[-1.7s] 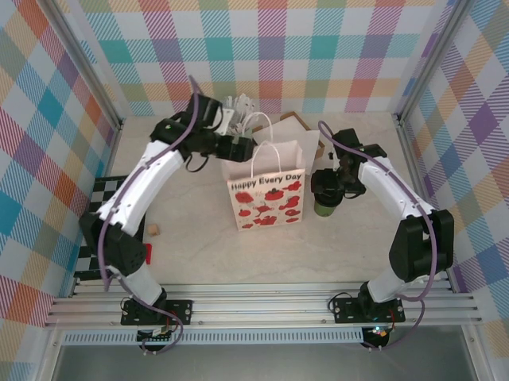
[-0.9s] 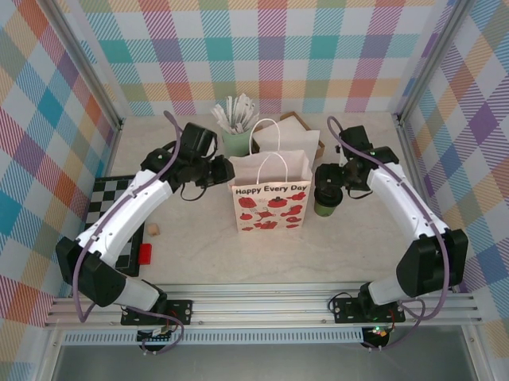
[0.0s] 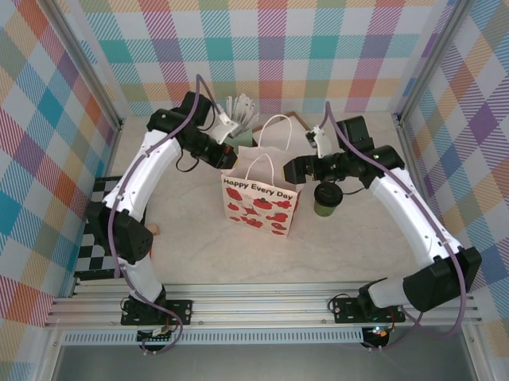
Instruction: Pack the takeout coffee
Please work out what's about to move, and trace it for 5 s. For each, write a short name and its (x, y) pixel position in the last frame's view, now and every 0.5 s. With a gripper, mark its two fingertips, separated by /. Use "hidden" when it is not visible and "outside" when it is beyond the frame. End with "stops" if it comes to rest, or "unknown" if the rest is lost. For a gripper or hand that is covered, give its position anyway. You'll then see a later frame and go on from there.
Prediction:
red and cream paper bag: (262, 190) (259, 194) (254, 198) (251, 202) stops
robot's left gripper: (235, 164)/(235, 164) (231, 159)/(231, 159) (241, 150)/(243, 152) (208, 134)/(229, 141) (159, 161)/(190, 153) (145, 166)/(176, 154) (144, 169)/(176, 157) (145, 169)/(176, 157) (145, 171)/(177, 160) stops
robot's right gripper: (284, 174)/(306, 171) (279, 163)/(300, 158) (268, 186)/(283, 181) (298, 171)/(324, 166) (316, 192)/(340, 183) (319, 197)/(341, 184) (316, 197)/(338, 185) (317, 194)/(339, 182) (316, 196)/(338, 185) (315, 200)/(337, 188) (317, 204)/(339, 191)

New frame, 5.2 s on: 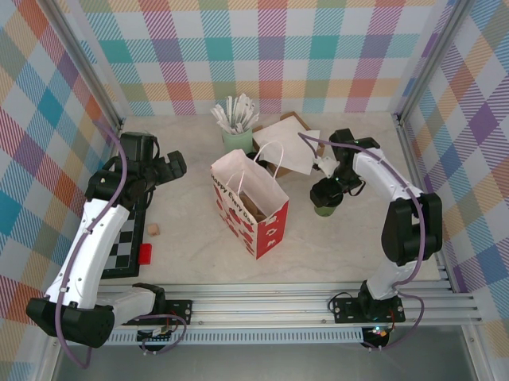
green coffee cup with black lid: (327, 199) (327, 199) (329, 200) (329, 201) (329, 201) (329, 192) (329, 176) (321, 159) (292, 159) (264, 173) (255, 187)
robot's left gripper: (145, 173)/(177, 162) (144, 174)/(176, 163) (144, 174)/(176, 164) (144, 174)/(176, 164) (144, 174)/(176, 164) (147, 174)/(178, 164) (185, 165)/(214, 163) (215, 156)/(225, 158) (228, 156)/(229, 157) (214, 155)/(231, 157) (211, 167)/(226, 182)
robot's right gripper: (318, 203)/(340, 190) (318, 201)/(338, 189) (320, 202)/(338, 191) (320, 205)/(340, 192) (320, 206)/(341, 193) (322, 206)/(340, 195) (326, 186)/(349, 176) (313, 165)/(340, 155) (289, 170)/(315, 153) (250, 184)/(272, 168) (248, 191)/(270, 176)

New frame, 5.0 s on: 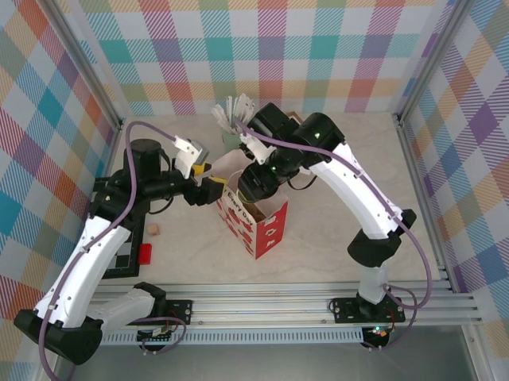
green coffee cup with black lid: (255, 187) (258, 196) (260, 199) (261, 199) (257, 198) (253, 197) (252, 199) (253, 202) (254, 206) stops
robot's left gripper: (212, 167)/(227, 182) (226, 179)/(237, 193) (227, 180)/(239, 196) (233, 172)/(245, 182) (228, 179)/(228, 179) (227, 180)/(227, 180) (219, 187)/(219, 187) (217, 189)/(217, 189) (175, 154)/(204, 157) (195, 156)/(218, 156) (209, 155)/(226, 159)
robot's right gripper: (248, 191)/(270, 176) (247, 198)/(269, 184) (256, 200)/(278, 187) (255, 200)/(277, 188) (251, 200)/(273, 188) (240, 201)/(264, 189) (240, 199)/(264, 188) (241, 201)/(265, 190) (242, 210)/(265, 199) stops

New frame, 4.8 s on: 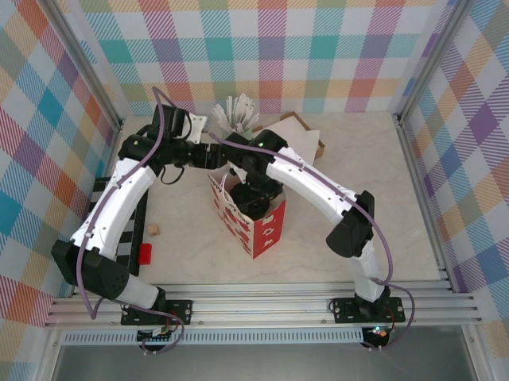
green coffee cup with black lid: (254, 206) (253, 207) (253, 207) (255, 209) (257, 210) (257, 212) (257, 212) stops
robot's left gripper: (205, 154)/(225, 157) (214, 158)/(225, 160) (217, 161)/(223, 162) (220, 162)/(220, 162) stops
robot's right gripper: (242, 211)/(264, 199) (241, 213)/(263, 201) (241, 213)/(263, 201) (245, 216)/(266, 203) stops

